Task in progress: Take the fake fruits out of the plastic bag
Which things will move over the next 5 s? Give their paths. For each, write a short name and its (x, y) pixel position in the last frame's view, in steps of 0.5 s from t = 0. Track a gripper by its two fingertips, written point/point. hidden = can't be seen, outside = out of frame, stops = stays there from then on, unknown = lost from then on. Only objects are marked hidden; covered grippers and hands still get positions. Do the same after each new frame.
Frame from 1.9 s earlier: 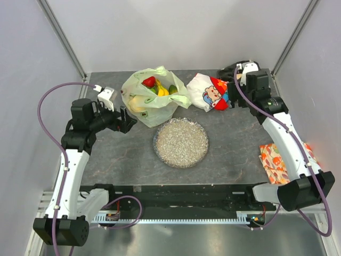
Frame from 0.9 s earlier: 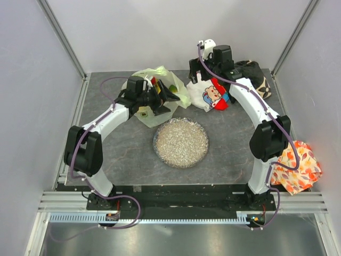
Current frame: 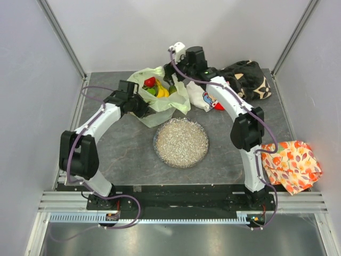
pale green plastic bag: (156, 97) (156, 97) (159, 93) (158, 92) (151, 86) (150, 95) (148, 101) (146, 103) (146, 102) stops
yellow banana bunch: (161, 90) (162, 90) (163, 90) (163, 90) hidden (150, 102) (150, 105) (149, 108) stops
red apple: (150, 82) (150, 82) (153, 81) (154, 81) hidden (168, 94) hidden hidden hidden hidden hidden
small green striped watermelon: (151, 91) (151, 92) hidden (156, 90) hidden (151, 98) hidden hidden hidden hidden (150, 101)
orange-green mango: (173, 90) (173, 90) (174, 90) (173, 90) hidden (154, 109) (153, 114) (152, 118) (153, 117) (156, 116) (157, 115)
robot's left gripper: (155, 112)/(155, 112) (146, 115)/(154, 107) (166, 118)/(175, 107) (171, 115)/(171, 115) (126, 71)/(126, 71) (130, 93)/(130, 93) (128, 124)/(128, 124) (130, 118)/(130, 118) (134, 113)/(134, 113) (135, 111)/(135, 111) (136, 111)/(136, 111)
robot's right gripper: (164, 79)/(176, 69) (152, 69)/(162, 60) (167, 58)/(167, 58) (167, 58)/(167, 58) (175, 49)/(175, 49) (182, 76)/(182, 76) (171, 108)/(179, 98) (152, 110)/(154, 105) (149, 108)/(155, 97) (156, 98)/(165, 92) (154, 104)/(163, 98)

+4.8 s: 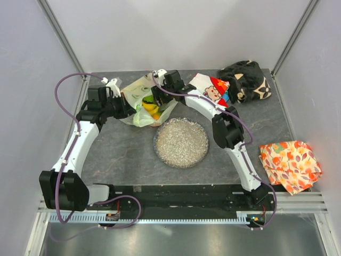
pale green plastic bag: (148, 101) (148, 101) (148, 101) (149, 101) (150, 101) (150, 101) (150, 101) (150, 100) (148, 97) (146, 94) (148, 93)
yellow banana bunch: (151, 108) (151, 108) (151, 108) (152, 109) (154, 110) (153, 111) (153, 111) (150, 105) (147, 100) (154, 113) (167, 144)
small green striped watermelon: (149, 100) (150, 101) (151, 102) (153, 103) (156, 104) hidden hidden hidden hidden hidden (150, 100)
orange-green mango: (157, 115) (158, 114) (158, 114) (158, 115) (158, 116) (158, 116) (158, 116) (155, 113) (152, 109) hidden hidden
robot's left gripper: (136, 111)/(136, 111) (136, 111)/(136, 111) (136, 111)/(136, 111) (134, 110)/(134, 110) (134, 111)/(134, 111) (134, 114)/(134, 114) (134, 114)/(134, 114) (133, 114)/(133, 114) (133, 113)/(133, 113) (131, 104)/(131, 104) (131, 104)/(131, 104)
robot's right gripper: (154, 103)/(163, 97) (154, 106)/(164, 101) (155, 108)/(166, 103) (156, 109)/(160, 107) (160, 107)/(160, 107) (154, 117)/(157, 110) (161, 116)/(163, 108) (159, 113)/(160, 113) (156, 101)/(156, 101) (175, 120)/(175, 120) (191, 152)/(191, 152)

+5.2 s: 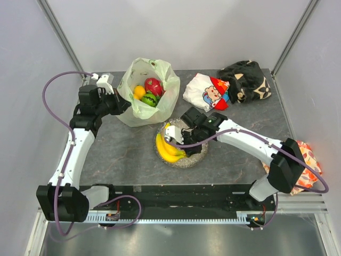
pale green plastic bag: (148, 93) (150, 93) (151, 94) (150, 96) (153, 97) (154, 99) (154, 100) (154, 99) (152, 95) (150, 93) (150, 92)
pink dragon fruit: (153, 87) (153, 87) (153, 87) (153, 87) hidden (153, 87) (153, 88) (153, 88) (152, 80) (167, 101) (173, 132)
robot's left gripper: (130, 103)/(130, 103) (130, 104)/(130, 104) (129, 104)/(129, 104) (130, 105)/(130, 105) (132, 115)/(132, 115) (135, 124)/(135, 124) (135, 128)/(135, 128) (135, 128)/(135, 128) (136, 122)/(136, 122) (134, 113)/(134, 113) (134, 110)/(134, 110)
robot's right gripper: (187, 154)/(187, 154) (175, 154)/(175, 154) (174, 158)/(178, 149) (171, 122)/(174, 114) (149, 108)/(155, 99) (152, 98)/(162, 88) (158, 100)/(162, 96) (160, 103)/(160, 103) (158, 93)/(158, 93) (164, 90)/(164, 90) (191, 140)/(191, 140)

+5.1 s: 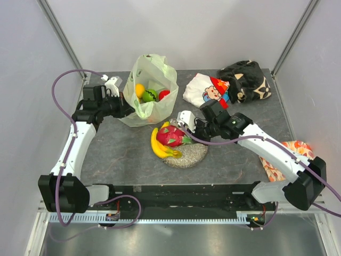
pale green plastic bag: (150, 92) (150, 92) (150, 92) (150, 92) (150, 92) (151, 93) (152, 96) stops
pink dragon fruit: (173, 137) (182, 129) (181, 130) (177, 132) (178, 135) (179, 138) (180, 138) stops
robot's left gripper: (134, 110)/(134, 110) (134, 110)/(134, 110) (134, 110)/(134, 110) (134, 110)/(134, 110) (134, 111)/(134, 111) (134, 111)/(134, 111) (137, 115)/(137, 115) (134, 127)/(134, 127) (134, 133)/(134, 133) (135, 133)/(135, 133) (135, 130)/(135, 130)
robot's right gripper: (192, 141)/(192, 141) (196, 138)/(196, 138) (199, 138)/(199, 138) (196, 132)/(196, 132) (192, 146)/(192, 146) (193, 146)/(194, 135) (170, 101)/(174, 92) (156, 99)/(160, 94) (150, 93)/(161, 82) (151, 98)/(162, 89) (162, 99)/(173, 89)

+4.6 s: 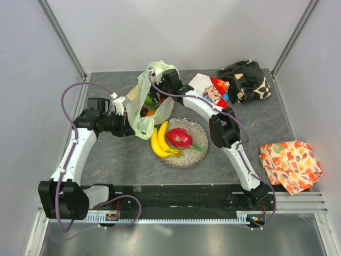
pale green plastic bag: (152, 99) (153, 97) (153, 94) (161, 105) (165, 102) (167, 100) (165, 97) (163, 94) (163, 93) (166, 92) (165, 97)
red apple: (164, 99) (165, 96) (166, 92) (165, 95) (180, 95) (195, 119) (193, 123) (185, 119) (181, 120) stops
round orange fruit: hidden hidden hidden (155, 102) (167, 96) (173, 95) (171, 95) (169, 94) hidden (169, 93) hidden
robot's left gripper: (135, 133)/(135, 133) (135, 129)/(135, 129) (136, 125)/(136, 125) (137, 119)/(137, 119) (139, 109)/(139, 109) (143, 97)/(143, 97) (143, 102)/(143, 102) (142, 105)/(142, 105) (142, 105)/(142, 105) (137, 103)/(145, 103) (144, 104)/(144, 104)
robot's right gripper: (153, 97)/(164, 88) (164, 98)/(173, 89) (162, 96)/(171, 87) (161, 93)/(169, 84) (174, 88)/(181, 78) (194, 128)/(198, 118) (188, 126)/(193, 116) (180, 120)/(185, 111) (176, 123)/(181, 114) (184, 111)/(192, 99) (179, 99)/(186, 84)

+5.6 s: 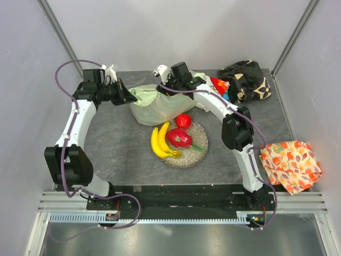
pale green plastic bag: (165, 101) (158, 83) (155, 102) (151, 104) (153, 103) (154, 102) (154, 101) (154, 101) (155, 100) (157, 96) (156, 95)
small green striped watermelon: hidden hidden (164, 97) hidden hidden (163, 98) (162, 97) (161, 97) (162, 94) (171, 95) (198, 123)
robot's left gripper: (137, 99)/(137, 99) (130, 60)/(130, 60) (125, 112)/(125, 112) (122, 122)/(122, 122) (127, 115)/(127, 115) (129, 115)/(129, 115) (131, 116)/(131, 116) (133, 116)/(133, 116) (133, 116)/(133, 116) (134, 108)/(134, 108) (134, 106)/(134, 106)
robot's right gripper: (162, 98)/(169, 90) (162, 66)/(173, 56) (155, 96)/(164, 81) (149, 103)/(152, 94) (148, 111)/(148, 104) (153, 100)/(154, 96) (157, 97)/(164, 84) (159, 99)/(165, 88) (159, 95)/(165, 86) (169, 100)/(175, 88) (193, 124)/(201, 116)

